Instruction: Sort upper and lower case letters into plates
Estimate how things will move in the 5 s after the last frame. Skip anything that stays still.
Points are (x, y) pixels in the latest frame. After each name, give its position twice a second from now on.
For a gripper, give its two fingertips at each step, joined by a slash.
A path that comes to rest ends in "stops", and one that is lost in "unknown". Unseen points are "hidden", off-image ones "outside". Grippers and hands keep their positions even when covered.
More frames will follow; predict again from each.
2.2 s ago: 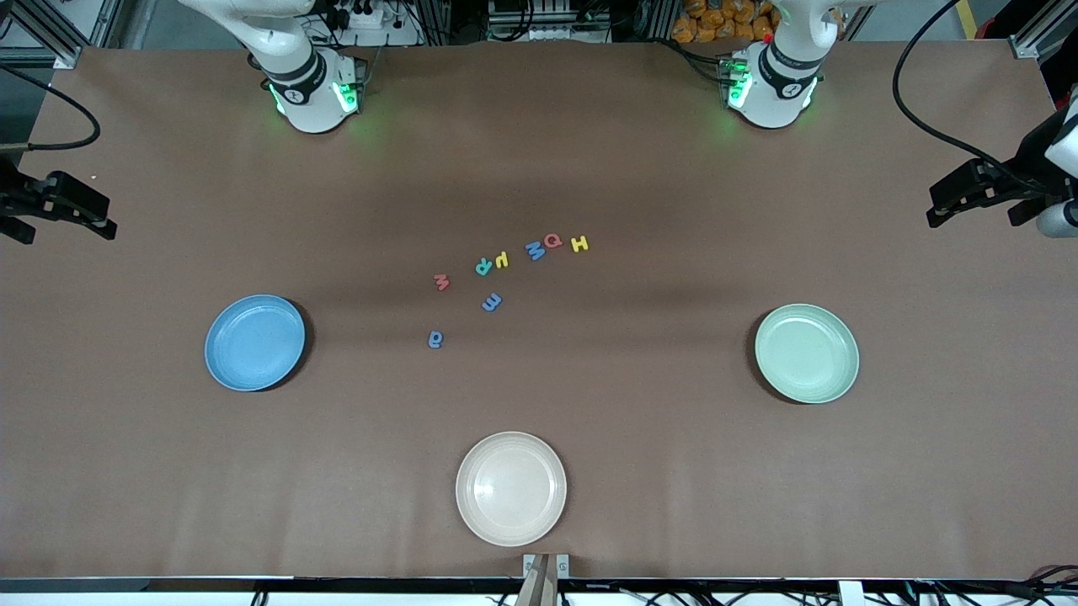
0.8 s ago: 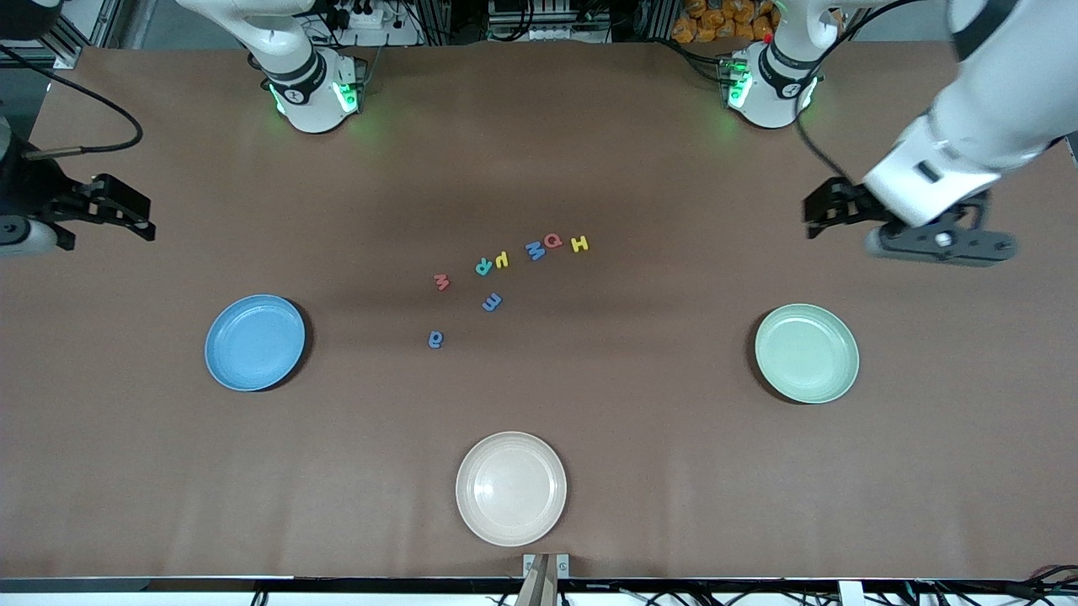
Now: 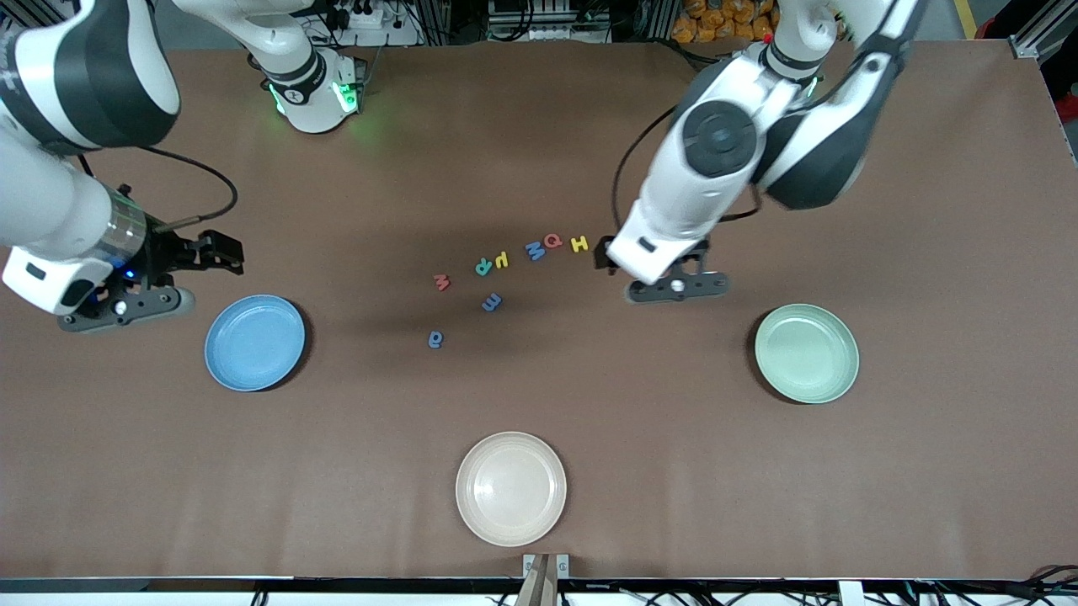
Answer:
robot's left gripper: (611, 270)/(667, 264) (562, 271)/(611, 259) (577, 270)/(623, 259) (582, 252)/(624, 241) (568, 232)/(609, 223) (565, 239)/(606, 231) (565, 239)/(606, 231) (565, 239)/(606, 231) (566, 239)/(606, 231) (563, 242)/(603, 235) (559, 244)/(599, 237)
robot's right gripper: (176, 284)/(239, 269) (223, 319)/(280, 304) (252, 322)/(306, 307) (269, 319)/(320, 306) (305, 301)/(356, 293) (305, 307)/(356, 300) (313, 315)/(363, 309) stops

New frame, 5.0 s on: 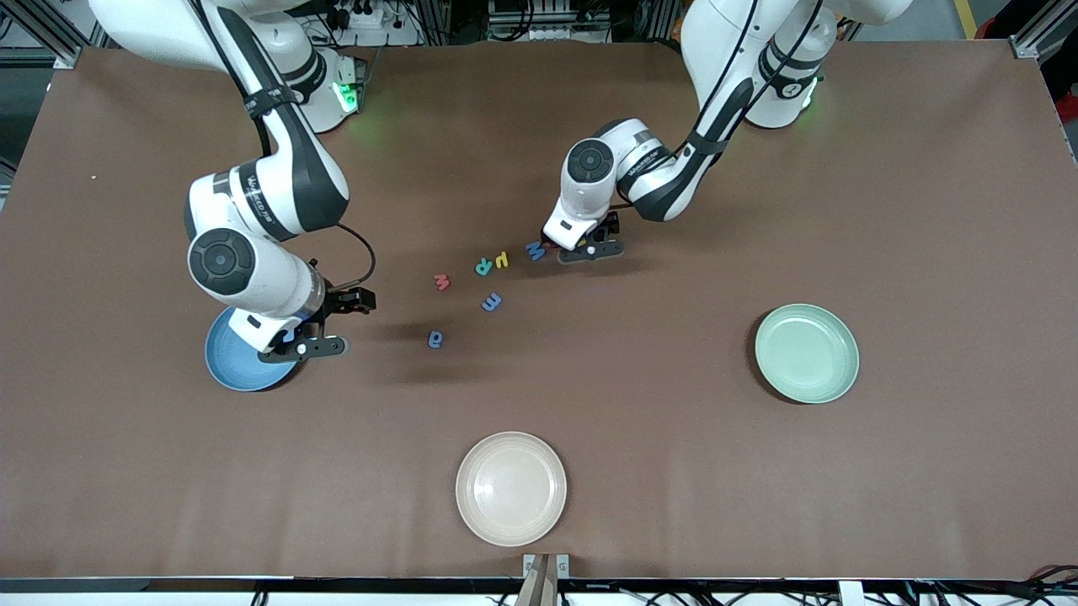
red letter Q: hidden hidden hidden hidden hidden (550, 241) (541, 240) (532, 239) stops
robot's left gripper: (559, 243)/(599, 237) (560, 246)/(599, 239) (560, 246)/(599, 240) (561, 246)/(600, 239) (564, 246)/(603, 239) (565, 246)/(604, 239) (567, 244)/(603, 237) (568, 243)/(601, 238) (579, 247)/(594, 244) (607, 274)/(623, 270) (699, 320)/(716, 317)
robot's right gripper: (314, 315)/(364, 308) (314, 315)/(364, 308) (314, 315)/(364, 308) (314, 315)/(364, 308) (315, 315)/(364, 308) (315, 315)/(364, 308) (315, 314)/(365, 308) (315, 314)/(365, 308) (316, 314)/(365, 308) (355, 317)/(404, 313) (401, 328)/(446, 333)

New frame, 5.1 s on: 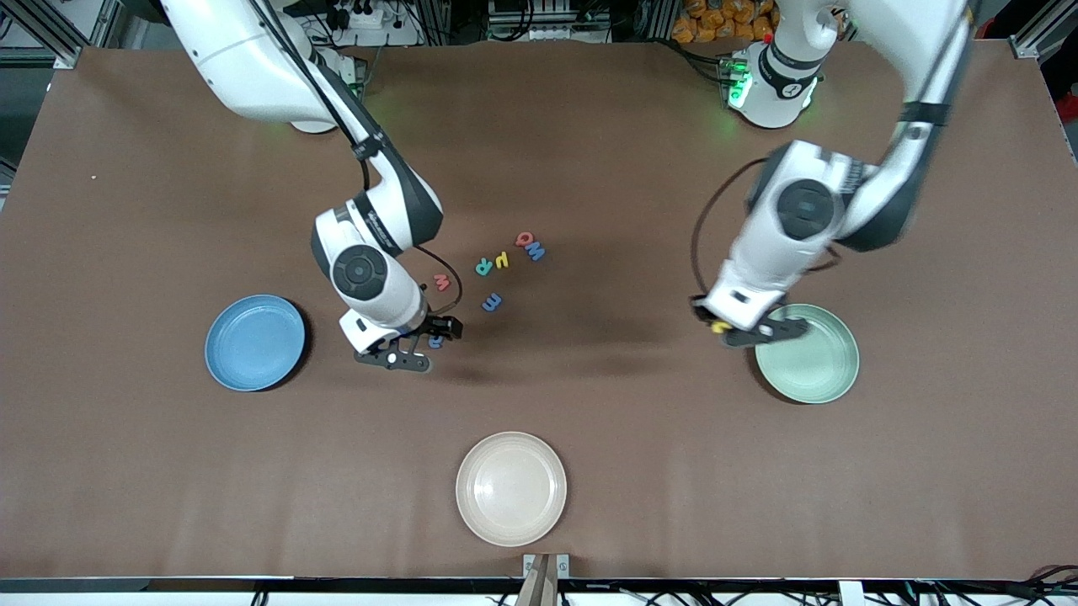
yellow letter H: (719, 325) (755, 339) (790, 354) (825, 368) hidden (827, 369) stops
blue letter g: (435, 340) hidden hidden hidden hidden (428, 350) hidden hidden hidden (291, 343) (291, 343)
robot's left gripper: (715, 323)/(733, 321) (839, 335)/(856, 334) (831, 359)/(855, 357) (818, 366)/(868, 365) (775, 357)/(831, 355) (698, 342)/(752, 339) (641, 323)/(694, 318) (590, 301)/(638, 291) (565, 286)/(609, 270) (530, 273)/(570, 253) (528, 261)/(564, 240)
robot's right gripper: (405, 329)/(449, 335) (409, 337)/(451, 345) (414, 333)/(456, 342) (415, 333)/(457, 341) (433, 335)/(447, 338) (427, 341)/(438, 343) (327, 362)/(340, 361) (258, 358)/(271, 355) (247, 356)/(279, 347) stops

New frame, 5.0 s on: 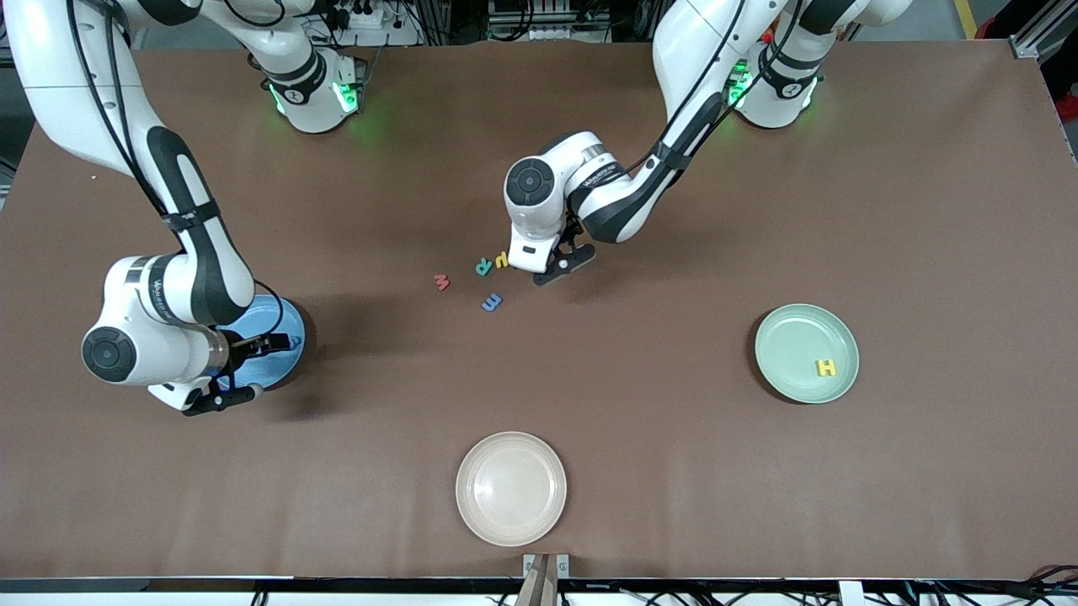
robot's left gripper: (528, 262)/(564, 241) (522, 262)/(558, 242) (524, 260)/(559, 241) (522, 254)/(553, 238) (528, 251)/(542, 244) (536, 264)/(550, 257) (603, 310)/(619, 303) (744, 358)/(762, 354) (819, 351)/(837, 349) (811, 354)/(845, 350) (815, 346)/(866, 344)
robot's right gripper: (242, 357)/(285, 345) (242, 356)/(285, 345) (243, 356)/(285, 345) (243, 356)/(286, 345) (244, 356)/(287, 344) (254, 357)/(297, 345) (315, 346)/(360, 340) (401, 312)/(446, 316) (458, 286)/(500, 302) (484, 273)/(521, 295) (499, 266)/(537, 284)

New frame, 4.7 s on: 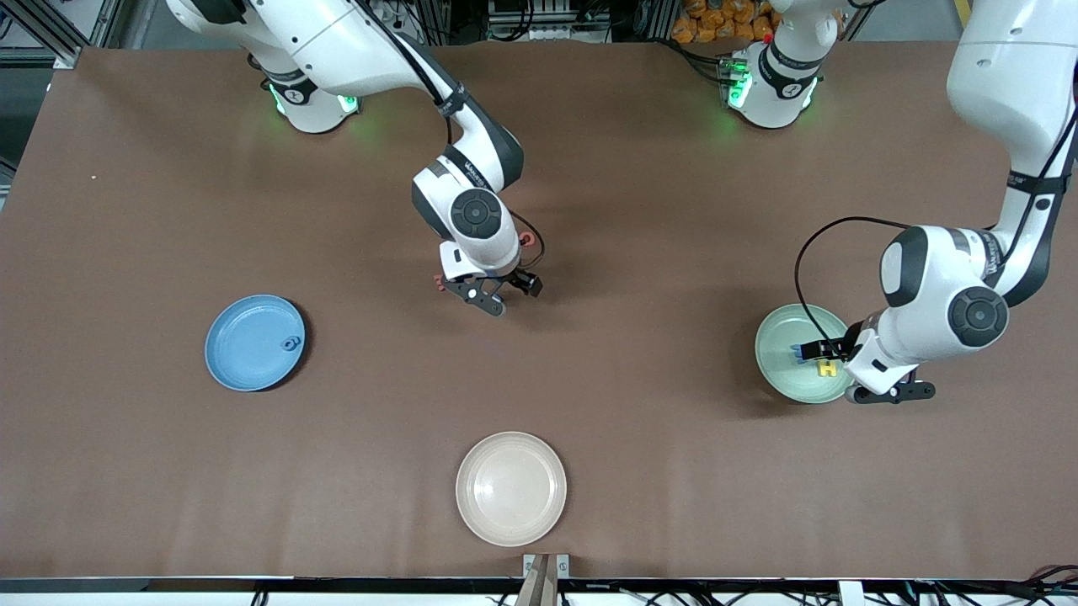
robot's left gripper: (809, 356)/(852, 352) (814, 336)/(868, 335) (809, 316)/(869, 316) (805, 296)/(868, 297) (813, 287)/(877, 287) (813, 277)/(879, 277) (832, 263)/(901, 262) (872, 266)/(942, 260) (879, 266)/(948, 258) stops
robot's right gripper: (489, 269)/(526, 289) (500, 267)/(538, 281) (495, 269)/(535, 277) (494, 269)/(533, 275) (492, 271)/(532, 276) (493, 267)/(533, 271) (488, 254)/(528, 256) stops

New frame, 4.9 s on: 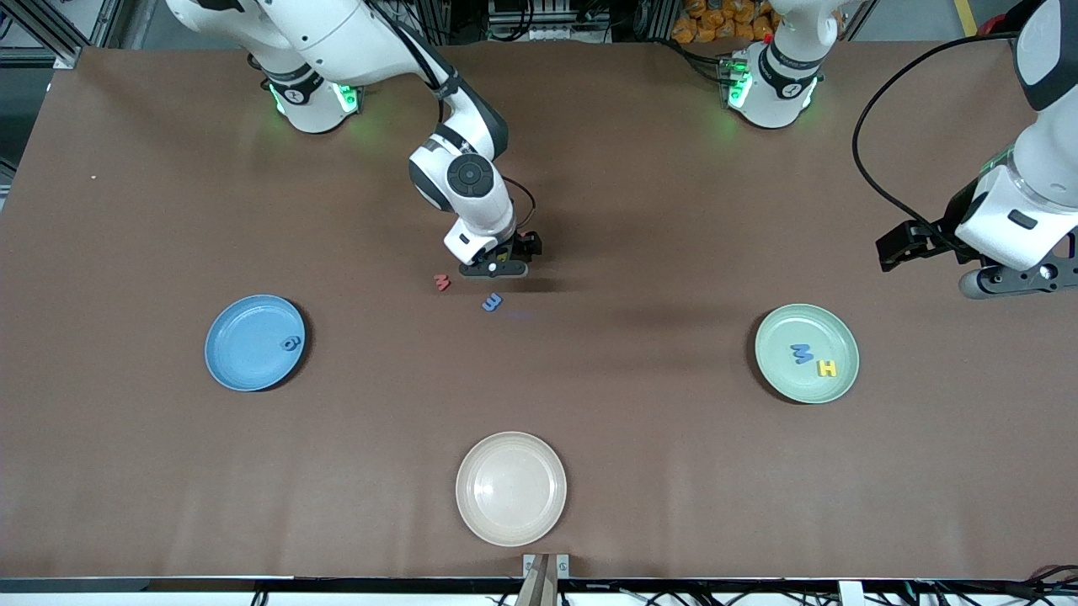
robot's right gripper: (487, 258)/(527, 257) (485, 262)/(525, 260) (487, 263)/(527, 262) (489, 266)/(529, 264) (486, 263)/(526, 261) (484, 262)/(525, 260) (483, 263)/(524, 261) (492, 262)/(519, 262) (502, 262)/(513, 262) (480, 285)/(492, 286) (430, 299)/(442, 300)

